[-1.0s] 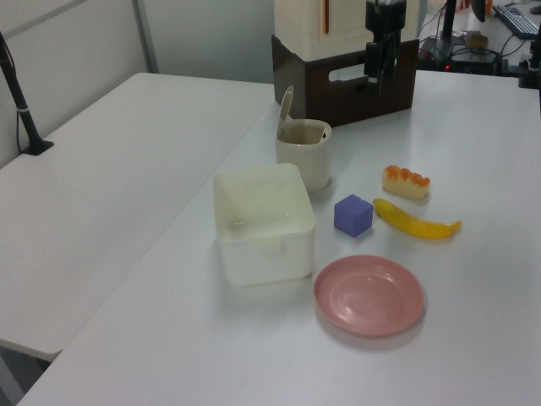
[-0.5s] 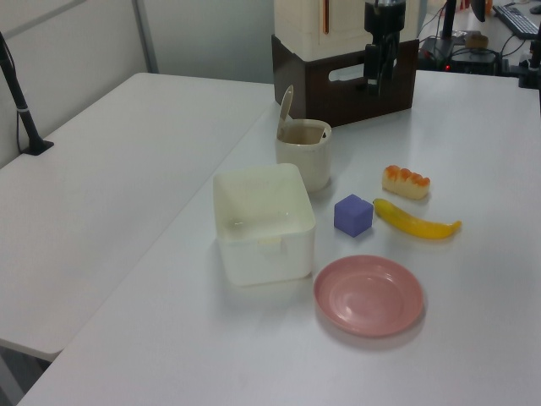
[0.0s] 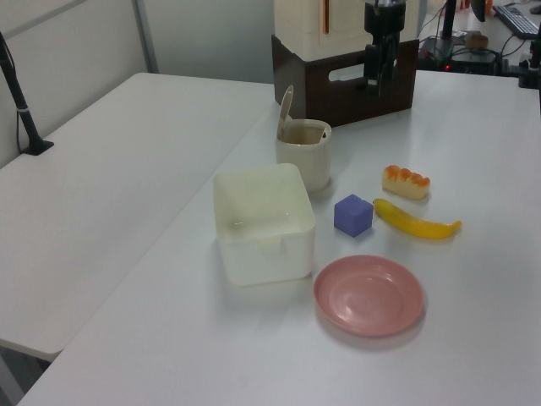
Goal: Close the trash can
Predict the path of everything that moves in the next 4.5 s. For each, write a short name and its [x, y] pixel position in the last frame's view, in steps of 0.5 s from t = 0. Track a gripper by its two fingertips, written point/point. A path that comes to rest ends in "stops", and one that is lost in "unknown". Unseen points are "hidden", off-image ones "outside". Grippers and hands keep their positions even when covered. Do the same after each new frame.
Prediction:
gripper: [386, 80]/[373, 95] [387, 76]/[373, 91] [386, 74]/[374, 89] [353, 82]/[351, 84] [290, 67]/[290, 67] [274, 88]/[274, 88] [306, 123]/[305, 123] [309, 133]/[309, 133] [345, 88]/[343, 92] [412, 49]/[407, 63]

